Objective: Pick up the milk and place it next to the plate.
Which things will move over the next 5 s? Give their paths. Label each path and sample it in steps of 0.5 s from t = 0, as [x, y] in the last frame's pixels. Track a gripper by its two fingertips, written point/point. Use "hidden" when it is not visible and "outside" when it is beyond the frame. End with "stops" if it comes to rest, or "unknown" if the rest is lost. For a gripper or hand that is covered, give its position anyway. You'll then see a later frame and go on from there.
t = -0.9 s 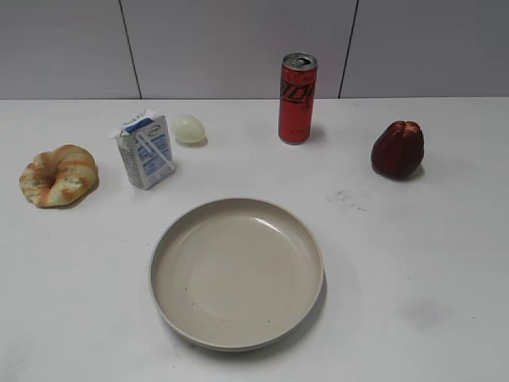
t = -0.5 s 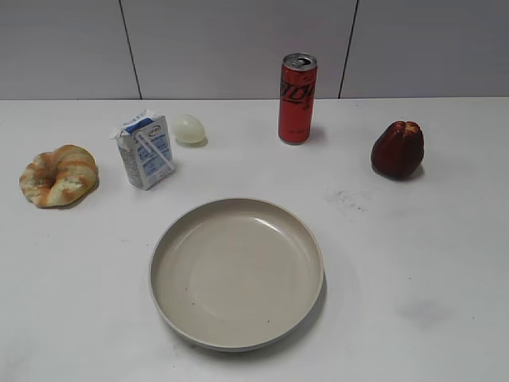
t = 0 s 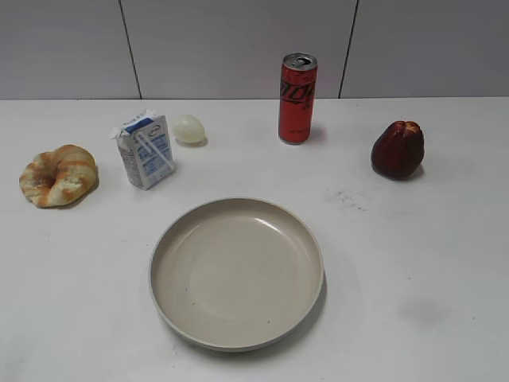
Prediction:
white and blue milk carton: [145, 150] [145, 150] [145, 150] [145, 150] [141, 140] [138, 128] [175, 119] [301, 117] [324, 147] [332, 182] [341, 217]
robot's left gripper: outside outside [75, 45]/[117, 56] [125, 119]/[159, 131] [137, 139]/[161, 148] [139, 143]/[153, 148] [176, 75]/[192, 78] [322, 97]/[347, 95] [348, 177]/[374, 176] [328, 196]/[353, 192] [331, 216]/[363, 212]

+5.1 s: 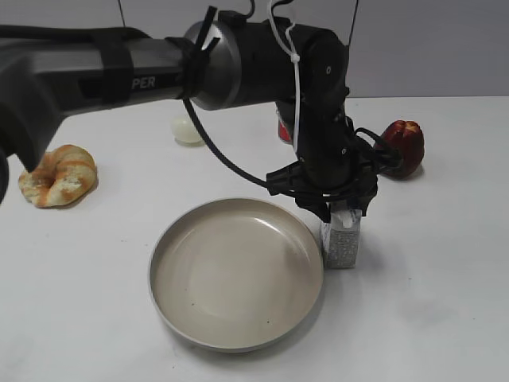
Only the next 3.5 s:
robot's left gripper: [330, 215]/[365, 211] [306, 150]/[363, 138] [138, 27]/[186, 25] outside/[31, 120] outside outside stops

